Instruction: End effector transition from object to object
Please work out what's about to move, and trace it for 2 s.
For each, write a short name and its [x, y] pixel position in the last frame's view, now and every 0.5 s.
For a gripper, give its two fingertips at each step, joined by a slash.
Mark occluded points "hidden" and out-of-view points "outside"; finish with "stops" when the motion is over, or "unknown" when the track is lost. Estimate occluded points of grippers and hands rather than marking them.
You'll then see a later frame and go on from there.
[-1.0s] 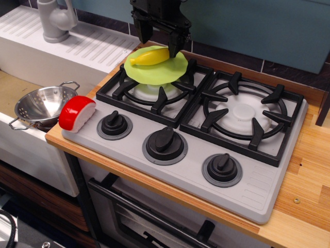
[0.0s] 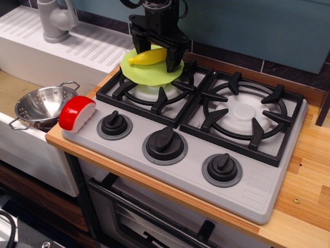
black robot gripper: [142, 56]/[171, 71] [141, 48]/[171, 62] [144, 26]/[175, 41] [107, 53]/[139, 70] [85, 70]/[117, 88]

